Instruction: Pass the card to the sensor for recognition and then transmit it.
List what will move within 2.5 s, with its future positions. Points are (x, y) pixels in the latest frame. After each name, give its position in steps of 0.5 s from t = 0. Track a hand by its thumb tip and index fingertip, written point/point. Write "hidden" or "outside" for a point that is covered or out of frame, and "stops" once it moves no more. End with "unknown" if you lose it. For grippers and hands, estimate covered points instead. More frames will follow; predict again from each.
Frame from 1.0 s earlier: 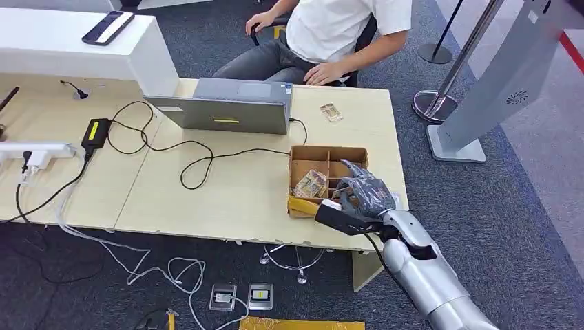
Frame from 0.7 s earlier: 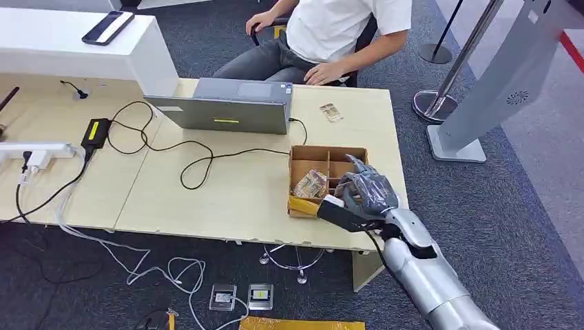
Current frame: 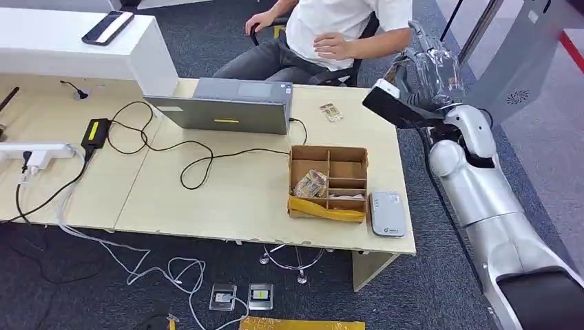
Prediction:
small brown card: (391, 72) (392, 72) (399, 57) (376, 67) (353, 77) (339, 83)
five-fingered robot hand: (398, 81)/(394, 65) (401, 82)/(395, 67) (406, 68)/(400, 51) (410, 66)/(402, 44) (413, 63)/(405, 38) (415, 62)/(406, 34)
human hand on the right: (321, 36)/(314, 39) (391, 70)/(381, 76) (398, 54)/(390, 66) (374, 64)/(368, 74) (351, 74)/(346, 82) (337, 80)/(333, 87)

